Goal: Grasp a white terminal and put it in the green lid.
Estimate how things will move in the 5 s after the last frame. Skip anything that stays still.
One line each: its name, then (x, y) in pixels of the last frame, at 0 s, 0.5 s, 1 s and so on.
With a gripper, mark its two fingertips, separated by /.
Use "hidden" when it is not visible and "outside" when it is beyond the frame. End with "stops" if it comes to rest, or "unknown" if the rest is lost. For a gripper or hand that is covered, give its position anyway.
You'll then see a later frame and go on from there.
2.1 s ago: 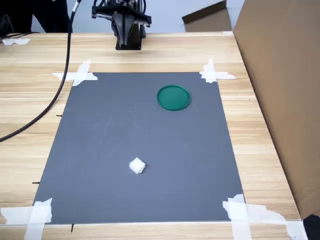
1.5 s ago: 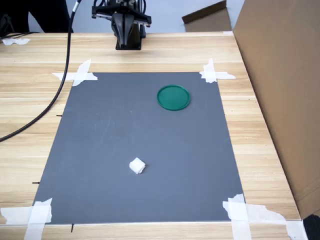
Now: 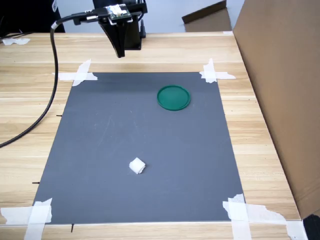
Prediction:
gripper: (121, 58)/(121, 58) (124, 59)/(102, 64) (128, 89)/(102, 100) (144, 117)/(121, 131) (139, 126)/(118, 142) (141, 136)/(122, 155) (145, 148)/(127, 166) (145, 149)/(129, 168) (146, 154)/(130, 173) (144, 155)/(128, 173) (144, 156)/(128, 174)

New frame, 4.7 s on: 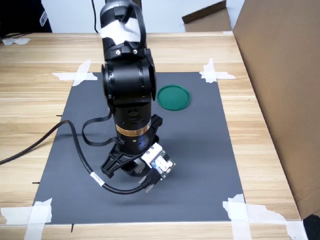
white terminal block: (137, 166) (138, 166) (139, 153) (140, 140) (141, 127) (152, 110) (164, 93) (170, 85) (169, 90) (168, 94) (168, 94)
gripper: (144, 155)/(128, 173) (144, 158)/(128, 176) (144, 157)/(128, 174) (141, 158)/(131, 167) (141, 129)/(129, 138) (147, 90)/(139, 98) (172, 75)/(167, 82) (169, 82)/(164, 89) (171, 86)/(164, 96) (178, 73)/(167, 85) (133, 40)/(112, 41)

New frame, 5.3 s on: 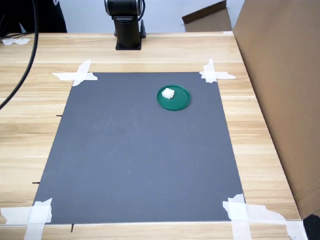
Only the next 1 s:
gripper: outside outside (112, 44)/(108, 43)

